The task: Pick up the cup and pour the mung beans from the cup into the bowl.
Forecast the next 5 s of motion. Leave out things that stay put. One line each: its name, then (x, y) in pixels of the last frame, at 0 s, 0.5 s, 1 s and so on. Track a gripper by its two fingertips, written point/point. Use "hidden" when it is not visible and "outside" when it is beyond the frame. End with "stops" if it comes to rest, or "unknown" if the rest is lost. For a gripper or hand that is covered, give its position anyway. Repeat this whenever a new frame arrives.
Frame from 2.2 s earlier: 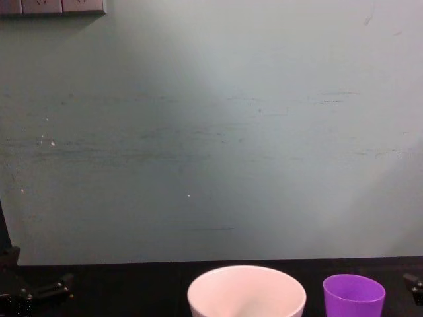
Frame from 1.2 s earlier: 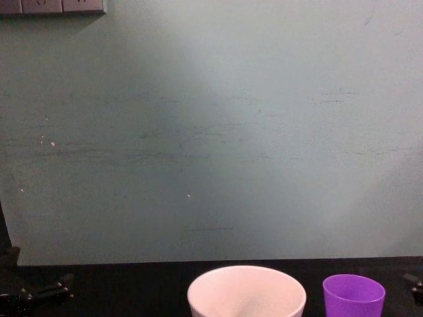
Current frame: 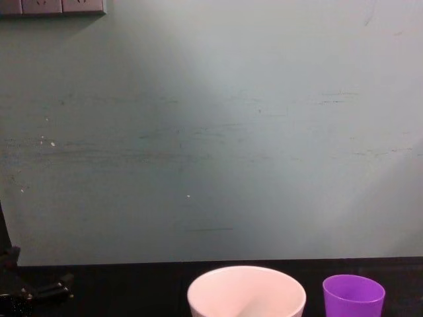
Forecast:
purple plastic cup: (352, 314) (352, 314) (353, 311) (355, 295) (356, 270) (357, 245) (357, 240) stops
right gripper: outside (344, 316)/(384, 298) (332, 313)/(371, 290) (331, 295)/(369, 272) (332, 268)/(370, 246) (332, 242)/(371, 220) (332, 236)/(371, 215) stops

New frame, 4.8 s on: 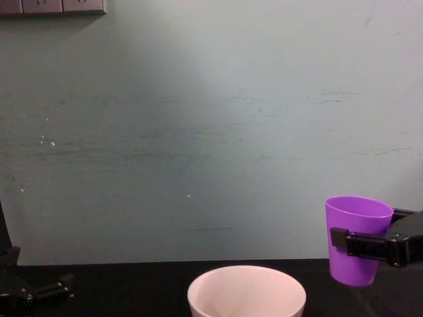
purple plastic cup: (357, 240) (357, 240) (357, 240) (357, 240) (357, 240) (346, 236) (320, 228) (306, 231) (292, 234) (279, 236) (275, 238)
right gripper: (332, 236)/(371, 215) (332, 236)/(371, 215) (332, 236)/(371, 215) (332, 236)/(371, 215) (332, 236)/(371, 215) (323, 242)/(357, 211) (301, 246)/(323, 205) (288, 250)/(300, 208) (275, 254)/(276, 210) (264, 257)/(256, 213) (263, 260)/(251, 218)

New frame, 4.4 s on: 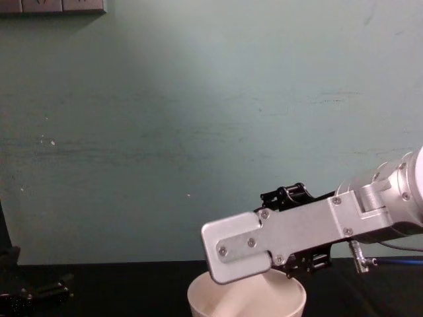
purple plastic cup: (280, 236) (276, 238) (271, 240) (269, 240) stops
mung beans: hidden hidden (266, 253) (266, 253) (266, 254) (267, 254) (267, 255) (266, 257) (265, 259) (262, 263) (254, 278)
right gripper: (264, 257)/(257, 212) (263, 259)/(252, 217) (262, 261)/(248, 222) (261, 262)/(245, 224) (261, 263)/(246, 224) (261, 263)/(246, 225) (262, 263)/(246, 225) (261, 263)/(245, 225) (261, 263)/(244, 225) (262, 261)/(243, 226) (264, 256)/(241, 228)

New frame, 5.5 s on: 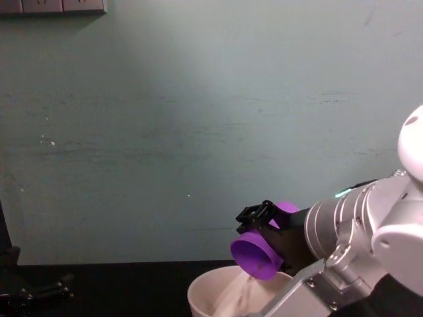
purple plastic cup: (266, 240) (266, 232) (260, 221) (287, 194) (328, 181) (342, 203) (347, 231) (351, 258) (353, 259) (351, 268) (348, 291)
right gripper: (267, 251)/(239, 230) (271, 234)/(235, 230) (264, 215)/(224, 220) (286, 207)/(259, 180) (311, 197)/(328, 160) (318, 208)/(352, 179) (321, 232)/(358, 206) (325, 256)/(363, 233) (328, 258)/(366, 236) (327, 267)/(365, 244) (326, 292)/(363, 269)

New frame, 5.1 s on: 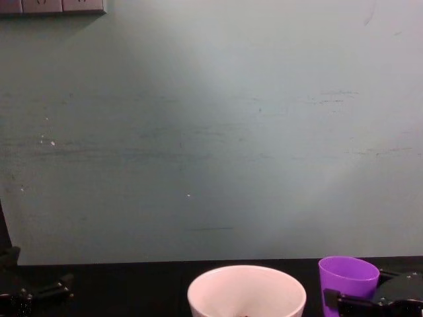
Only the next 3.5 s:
purple plastic cup: (348, 297) (348, 306) stops
right gripper: (325, 297)/(362, 275) (323, 290)/(362, 265) (335, 225)/(376, 203) (405, 230)/(422, 209) (407, 284)/(422, 261) stops

